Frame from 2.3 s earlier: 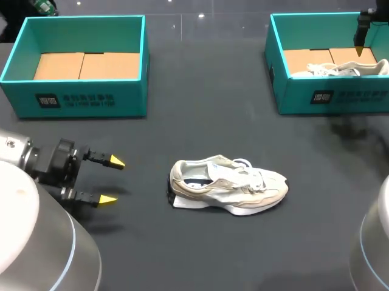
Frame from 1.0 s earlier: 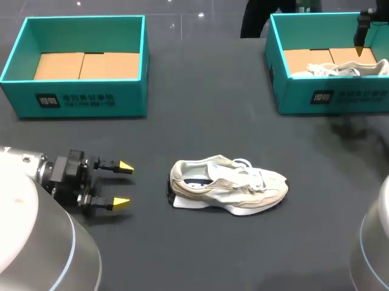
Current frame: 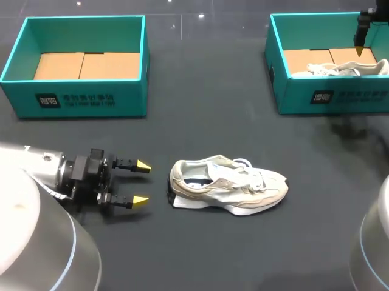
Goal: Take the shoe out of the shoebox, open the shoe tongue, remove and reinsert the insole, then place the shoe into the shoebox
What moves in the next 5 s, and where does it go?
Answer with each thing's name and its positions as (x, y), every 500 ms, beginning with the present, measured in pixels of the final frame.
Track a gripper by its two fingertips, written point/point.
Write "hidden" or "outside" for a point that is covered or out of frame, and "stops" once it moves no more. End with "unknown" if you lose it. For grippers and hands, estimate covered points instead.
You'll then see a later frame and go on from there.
robot's left gripper: (150, 173)/(148, 200) (165, 170)/(163, 195) (175, 172)/(173, 197) (179, 173)/(177, 198) (182, 173)/(181, 199) (186, 172)/(185, 198) (191, 171)/(190, 197) (195, 173)/(192, 199) (196, 173)/(194, 198) stops

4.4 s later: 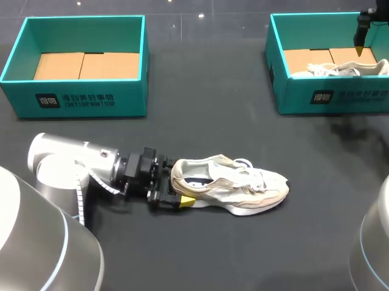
robot's right gripper: (360, 54)/outside (360, 54)/outside (360, 54)/outside (341, 59)/(378, 61) (301, 81)/(340, 83) (278, 91)/(317, 93) (267, 101)/(306, 104) (226, 137)/(265, 139) (214, 142)/(252, 143) (198, 164)/(234, 159) (196, 170)/(230, 164)

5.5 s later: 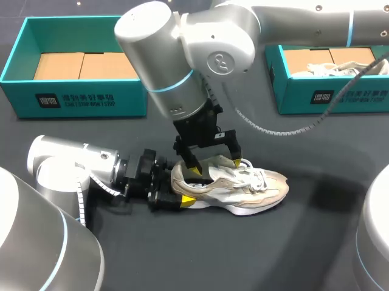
robot's right gripper: (202, 172)/(235, 166) (206, 175)/(238, 168) (213, 174)/(237, 170) (222, 172)/(237, 170) (227, 169)/(240, 168) (234, 169)/(236, 169) (239, 166)/(240, 166) (257, 166)/(258, 166) (267, 167)/(268, 167) (274, 174)/(275, 174) (276, 182)/(279, 182)

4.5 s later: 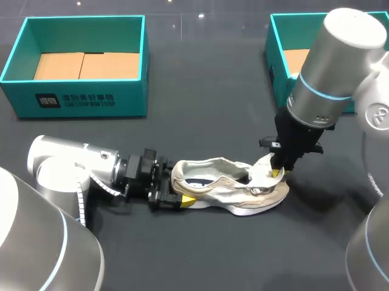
robot's right gripper: (274, 174)/(275, 174) (276, 182)/(279, 182) (281, 176)/(295, 179) (291, 159)/(307, 159) (280, 138)/(294, 134) (256, 133)/(256, 133) (239, 133)/(239, 133) (219, 154)/(219, 154) (207, 156)/(207, 156) (200, 169)/(200, 169) (199, 172)/(199, 171)

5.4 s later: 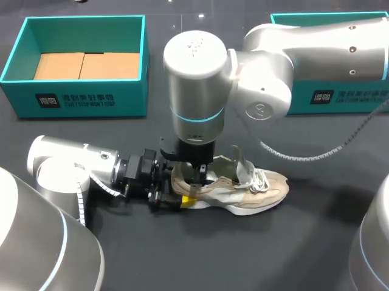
black insole with white logo: (227, 190) (227, 190) (227, 190) (227, 190) (227, 190) (227, 190) (228, 189) (229, 187) (229, 185) (223, 182) (216, 180)
robot's right gripper: (201, 179)/(201, 179) (215, 184)/(215, 184) (223, 185)/(225, 179) (220, 190)/(222, 180) (216, 197)/(218, 187) (217, 197)/(217, 194) (218, 195)/(219, 193) (223, 186)/(223, 185) (226, 182)/(226, 181) (220, 177)/(220, 175) (208, 174)/(207, 173)

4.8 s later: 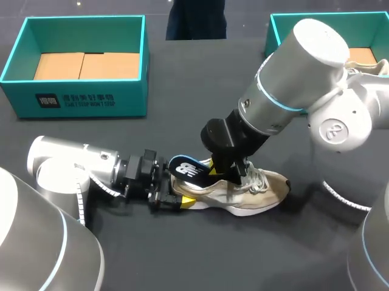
black insole with white logo: (218, 181) (214, 179) (214, 179) (214, 179) (214, 179) (214, 179) (214, 179) (214, 179) (215, 179) (211, 176) (204, 170)
robot's right gripper: (211, 174)/(211, 173) (206, 175)/(204, 166) (210, 177)/(205, 152) (206, 170)/(201, 146) (204, 167)/(201, 152) (198, 167)/(195, 158) (196, 171)/(192, 166) (196, 178)/(193, 175) (196, 180)/(194, 177) (193, 180)/(193, 179) (179, 164)/(179, 163)

